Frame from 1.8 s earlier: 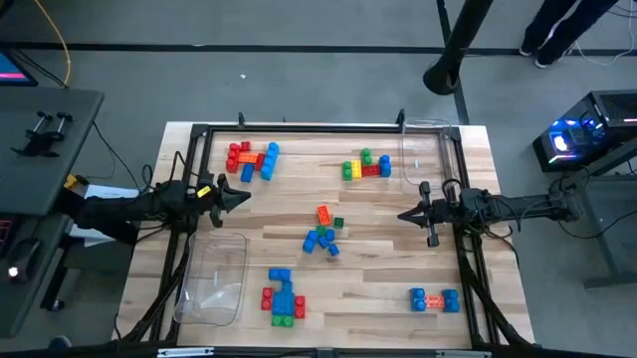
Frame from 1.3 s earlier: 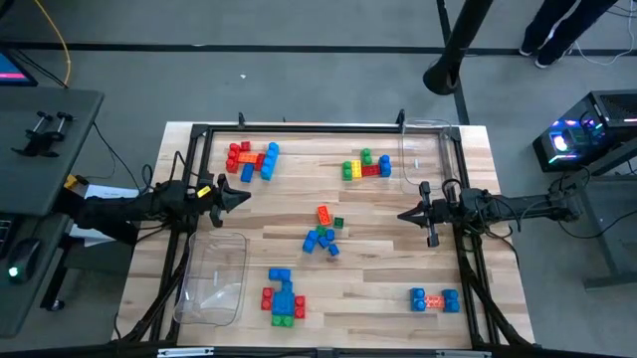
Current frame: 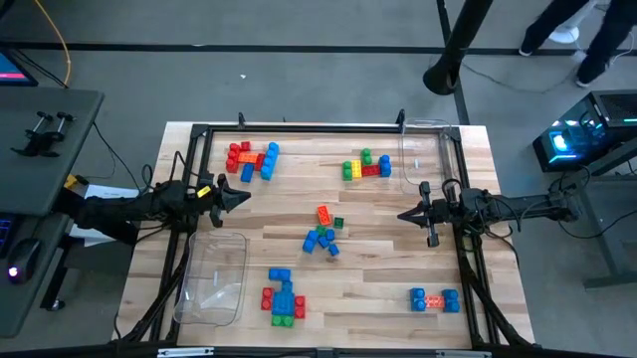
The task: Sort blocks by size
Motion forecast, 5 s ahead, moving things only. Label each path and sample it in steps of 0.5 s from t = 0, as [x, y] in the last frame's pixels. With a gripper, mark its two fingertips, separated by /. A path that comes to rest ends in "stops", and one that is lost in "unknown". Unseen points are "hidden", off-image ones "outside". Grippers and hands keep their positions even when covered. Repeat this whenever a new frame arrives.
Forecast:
long light blue block: [270, 161] [270, 161] [270, 161] [271, 162] [272, 162] [274, 163] [279, 161] [214, 262] [221, 282] [226, 294] [225, 294]
robot's left gripper: [251, 196]/[251, 196] [235, 150]/[235, 150] [264, 145]/[271, 147] [265, 156]/[279, 159] [267, 160]/[280, 163] [271, 160]/[276, 161] [274, 162]/[277, 165] [212, 255]/[218, 257] [202, 270]/[220, 276] [265, 244]/[268, 261] [279, 262]/[273, 281]

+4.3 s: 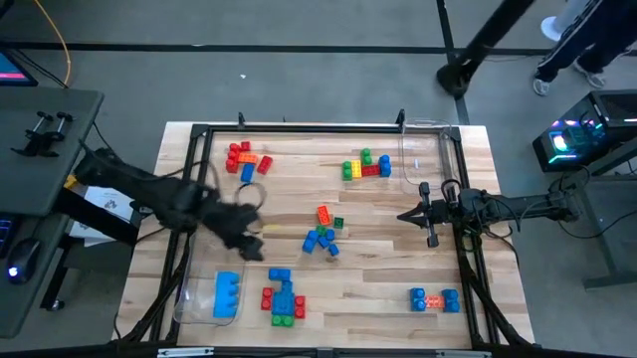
rounded blue block: [280, 274] hidden hidden hidden hidden [233, 247] [208, 273] [199, 277] stops
robot's left gripper: [254, 250]/[265, 259] [277, 258]/[272, 277] [278, 263]/[276, 283] [280, 265]/[277, 284] [282, 245]/[283, 252] [215, 258]/[219, 262] [203, 272]/[216, 284] [246, 229]/[254, 242] [235, 192]/[243, 206] [233, 192]/[240, 206] [231, 189]/[237, 203]
robot's right gripper: [397, 218]/[397, 218] [397, 218]/[397, 218] [397, 218]/[397, 218] [397, 218]/[397, 218] [397, 218]/[397, 218] [397, 218]/[397, 218] [397, 218]/[397, 218] [399, 213]/[399, 213] [394, 191]/[394, 191] [432, 283]/[432, 283] [423, 292]/[437, 291]

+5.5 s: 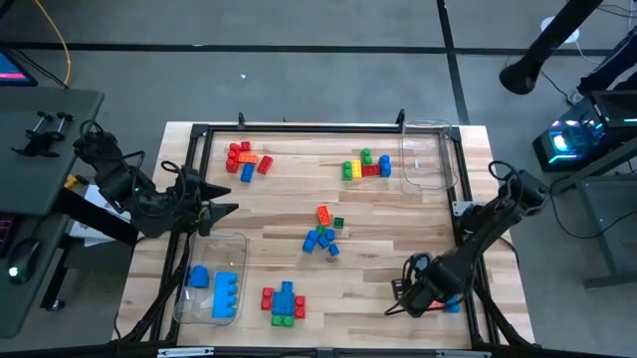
blue two-stud block: hidden hidden hidden [277, 253] [230, 255] stops
small orange square brick: [430, 301] hidden hidden [390, 276] stops
blue single-stud block: [311, 242] [311, 242] [311, 242] [311, 242] hidden [311, 242] [311, 242] hidden hidden hidden [259, 213]
robot's left gripper: [232, 191]/[239, 205] [235, 204]/[242, 218] [238, 195]/[246, 207] [246, 178]/[254, 191] [247, 178]/[254, 190] [246, 177]/[254, 190] [250, 178]/[257, 191] [292, 224]/[304, 236] [304, 236]/[317, 247] [306, 239]/[311, 243] [250, 220]/[256, 224]
robot's right gripper: [412, 294]/[430, 292] [412, 299]/[424, 297] [348, 271]/[354, 266] [265, 256]/[269, 249] [225, 258]/[229, 252] [231, 262]/[240, 244] [340, 233]/[350, 207] [391, 246]/[413, 238] [398, 251]/[419, 241] [396, 247]/[416, 237] [384, 246]/[403, 237]

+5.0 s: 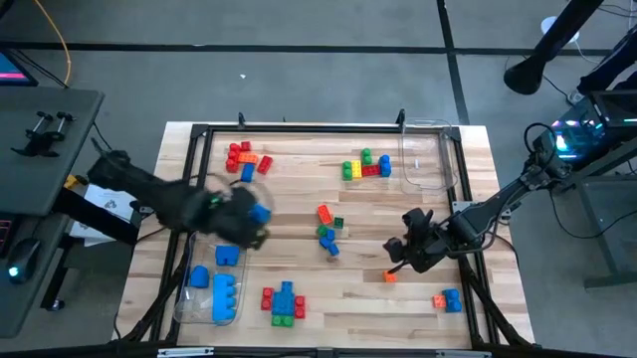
blue single-stud block: [259, 213] [221, 280] hidden hidden hidden [230, 286] stops
robot's left gripper: [250, 220]/[256, 224] [206, 280]/[213, 285] [231, 264]/[244, 281] [285, 274]/[278, 298] [270, 277]/[271, 301] [267, 273]/[268, 290] [270, 280]/[271, 296] [265, 291]/[277, 300] [263, 292]/[275, 300] [263, 292]/[275, 300] [269, 292]/[272, 294]
robot's right gripper: [384, 246]/[403, 237] [366, 239]/[382, 229] [363, 247]/[376, 234] [369, 258]/[382, 244] [370, 258]/[383, 243] [367, 251]/[383, 241] [368, 251]/[383, 241] [369, 251]/[384, 240] stops

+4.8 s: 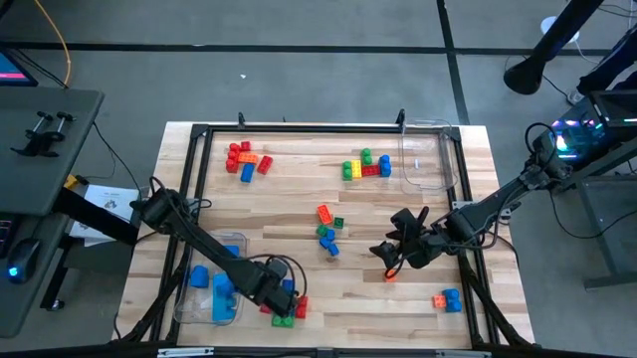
small orange square brick: [439, 301] [439, 301] [439, 301] [439, 301] [439, 301] [439, 301] hidden hidden hidden hidden [424, 326]
blue two-stud block: [451, 300] [451, 300] [451, 300] [451, 300] [451, 300] [451, 300] [451, 300] [452, 300] [453, 300] [453, 300] [445, 283]
red two-stud block: [268, 302] hidden hidden hidden hidden hidden [211, 257] stops
robot's left gripper: [266, 291]/[274, 297] [272, 283]/[275, 286] [254, 244]/[257, 246] [208, 254]/[213, 256] [212, 244]/[226, 254] [260, 233]/[269, 247] [304, 246]/[310, 262] [316, 251]/[320, 268] [316, 251]/[320, 268] [310, 235]/[311, 253] [278, 190]/[277, 208]
robot's right gripper: [371, 249]/[386, 236] [371, 249]/[386, 236] [370, 249]/[386, 236] [368, 245]/[383, 233] [365, 246]/[380, 235] [351, 235]/[363, 223] [419, 296]/[440, 283] [442, 301]/[468, 291] [445, 299]/[459, 293] [449, 293]/[455, 289] [405, 253]/[405, 253]

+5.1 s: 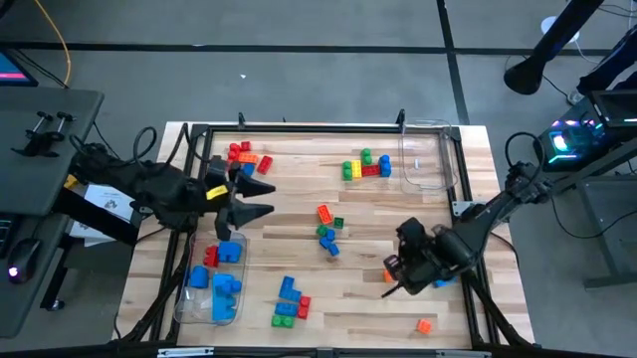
blue two-stud block: [443, 278] hidden hidden hidden hidden hidden [411, 270] hidden hidden hidden hidden
robot's left gripper: [276, 189]/[275, 206] [287, 204]/[289, 220] [290, 207]/[293, 223] [290, 206]/[293, 222] [290, 206]/[293, 222] [290, 206]/[293, 222] [290, 206]/[293, 222] [289, 210]/[292, 226] stops
robot's right gripper: [404, 249]/[404, 249] [432, 278]/[443, 268] [444, 288]/[445, 267] [444, 286]/[443, 265] [439, 283]/[439, 262] [432, 279]/[435, 265] [433, 268]/[433, 268] [423, 280]/[438, 269] [412, 275]/[430, 261] [407, 275]/[423, 262] [408, 276]/[424, 261]

